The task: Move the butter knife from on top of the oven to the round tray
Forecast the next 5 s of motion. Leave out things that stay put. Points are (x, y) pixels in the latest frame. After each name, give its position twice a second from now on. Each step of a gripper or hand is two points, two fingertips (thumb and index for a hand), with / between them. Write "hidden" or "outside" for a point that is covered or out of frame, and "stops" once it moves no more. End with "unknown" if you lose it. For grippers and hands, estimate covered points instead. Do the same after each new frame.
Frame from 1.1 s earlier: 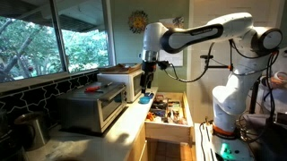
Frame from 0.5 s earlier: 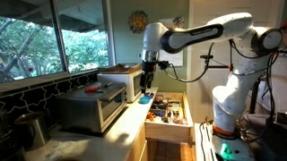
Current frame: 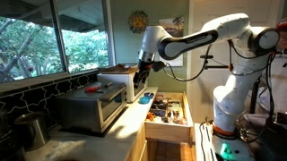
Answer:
butter knife with reddish handle: (89, 89) (89, 89) (89, 89) (89, 89) (89, 89) (89, 89) (89, 89) (89, 89) (86, 88) (80, 86) (75, 80)
human hand: outside outside (268, 84)/(266, 89) (269, 90)/(268, 97) (270, 90)/(269, 97) (267, 95)/(267, 101) (267, 95)/(267, 102) (266, 96)/(267, 103) (269, 92)/(270, 98) (276, 84)/(278, 89) (285, 74)/(285, 79)
gripper: (143, 83)/(136, 88) (131, 79)/(122, 82) (130, 77)/(121, 80) (118, 80)/(109, 82) (107, 81)/(100, 85) (106, 82)/(99, 86) (104, 88)/(100, 91) (102, 91)/(99, 92) (101, 92)/(100, 92) (92, 88)/(91, 88) (86, 81)/(86, 81)

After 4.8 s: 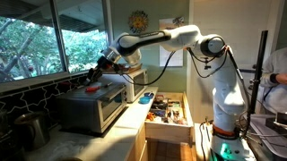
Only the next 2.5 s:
butter knife with reddish handle: (75, 84) (76, 74) (72, 102) (63, 127) (55, 145) (48, 158)
gripper: (86, 85)/(86, 85) (90, 75)/(90, 75) (100, 102)/(100, 102) (76, 122)/(75, 123) (68, 149)/(67, 150) (69, 147)/(65, 152)

